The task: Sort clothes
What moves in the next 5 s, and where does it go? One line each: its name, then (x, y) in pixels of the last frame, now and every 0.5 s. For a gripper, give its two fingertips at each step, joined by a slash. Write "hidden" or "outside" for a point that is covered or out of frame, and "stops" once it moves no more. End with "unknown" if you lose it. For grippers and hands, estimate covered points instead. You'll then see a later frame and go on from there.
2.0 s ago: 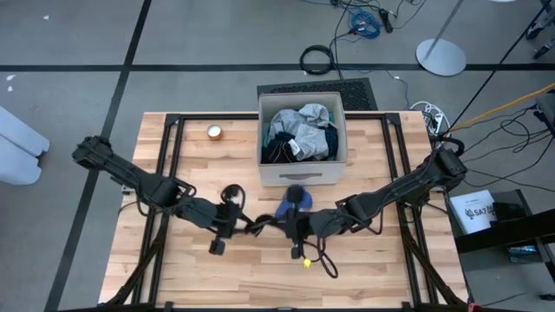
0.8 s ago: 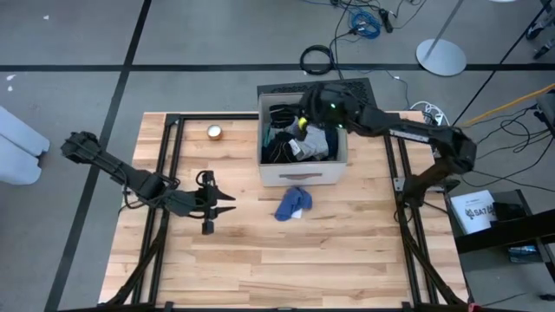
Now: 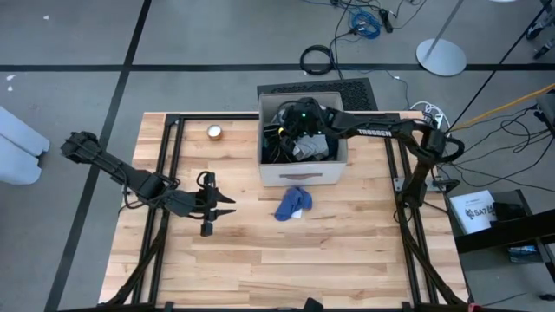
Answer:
robot's left gripper: (236, 201)/(236, 209) (236, 202)/(236, 210) (236, 202)/(236, 210) (239, 202)/(239, 210) (248, 209)/(248, 217) (267, 210)/(266, 217) (276, 203)/(277, 210) (280, 210)/(281, 217) (277, 214)/(277, 214) (273, 210)/(273, 210) (268, 218)/(268, 218)
robot's right gripper: (278, 129)/(279, 128) (281, 119)/(285, 112) (284, 148)/(286, 137) (285, 203)/(284, 192) (291, 220)/(292, 209) (301, 221)/(302, 211) (303, 220)/(305, 209) (302, 220)/(304, 210) (303, 221)/(305, 211) (302, 222)/(304, 211) (288, 228)/(288, 215)

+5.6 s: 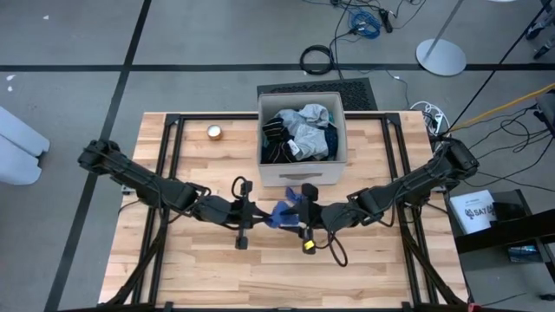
blue sock with white tag: (281, 215) (279, 215) (277, 216) (286, 182) (295, 147) (304, 130) (311, 126) (316, 127) stops
robot's left gripper: (273, 217)/(273, 218) (273, 218)/(273, 219) (269, 212)/(269, 221) (242, 196)/(243, 204) (241, 197)/(242, 205) (241, 197)/(242, 206) (241, 198)/(242, 206) (241, 198)/(242, 206) (254, 208)/(254, 216) (285, 203)/(284, 210) (301, 195)/(300, 201)
robot's right gripper: (280, 227)/(281, 215) (280, 218)/(280, 218) (282, 215)/(282, 215) (295, 159)/(295, 159) (308, 127)/(308, 127) (309, 137)/(309, 137) (317, 131)/(323, 123) (312, 139)/(318, 128) (302, 202)/(302, 188) (316, 231)/(314, 216) (320, 234)/(318, 219)

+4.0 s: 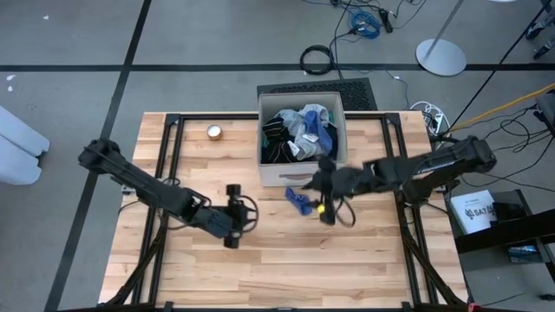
blue sock: (299, 201) (299, 201) (299, 201) (300, 201) (300, 201) (297, 202) (293, 203) (289, 207) (290, 205) (295, 199) (298, 169)
robot's left gripper: (254, 208)/(254, 216) (285, 203)/(284, 210) (301, 195)/(300, 201) (301, 193)/(298, 205) (297, 194)/(295, 202) (298, 200)/(298, 201) (291, 199)/(291, 199) (289, 199)/(289, 199) (288, 199)/(288, 200) (281, 189)/(283, 194) (244, 188)/(245, 194)
robot's right gripper: (302, 202)/(302, 188) (316, 231)/(314, 216) (320, 234)/(318, 219) (319, 231)/(316, 216) (318, 231)/(316, 216) (317, 231)/(315, 216) (311, 224)/(310, 209) (295, 209)/(297, 194) (288, 203)/(290, 191) (291, 197)/(291, 197) (297, 170)/(297, 170)

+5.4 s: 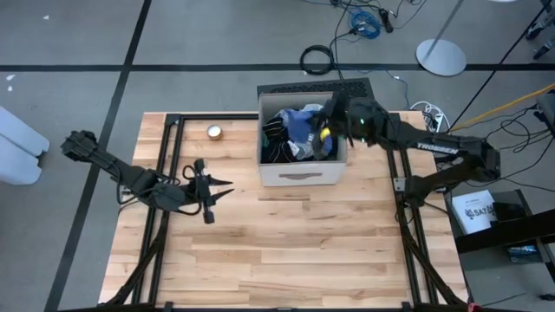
robot's left gripper: (233, 183)/(234, 189) (234, 186)/(235, 192) (235, 191)/(235, 198) (235, 189)/(236, 195) (234, 182)/(234, 189) (217, 168)/(218, 175) (192, 150)/(193, 157) (191, 157)/(192, 163) (208, 181)/(208, 187) (211, 187)/(211, 193) (215, 184)/(214, 189)
robot's right gripper: (299, 118)/(299, 118) (296, 111)/(296, 111) (294, 128)/(294, 128) (294, 121)/(299, 115) (303, 122)/(308, 112) (323, 135)/(326, 124) (344, 149)/(345, 137) (345, 164)/(346, 153) (342, 175)/(343, 164) (344, 179)/(344, 168) (344, 180)/(343, 170)

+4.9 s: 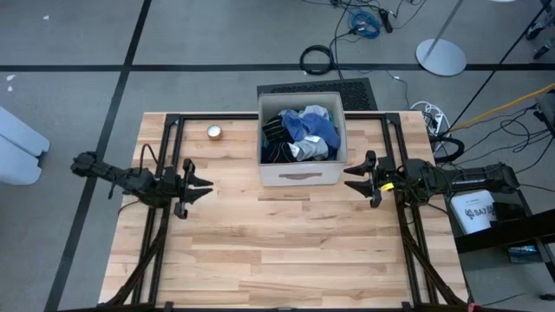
robot's left gripper: (215, 185)/(214, 191) (217, 176)/(216, 182) (218, 171)/(218, 177) (220, 173)/(220, 178) stops
robot's right gripper: (344, 182)/(343, 171) (343, 171)/(344, 161) (342, 171)/(343, 160) (342, 173)/(342, 163) (341, 175)/(342, 165) (342, 174)/(342, 163) (345, 170)/(346, 158) (344, 170)/(345, 159) (342, 186)/(342, 175) (343, 195)/(342, 183) (343, 194)/(342, 182)

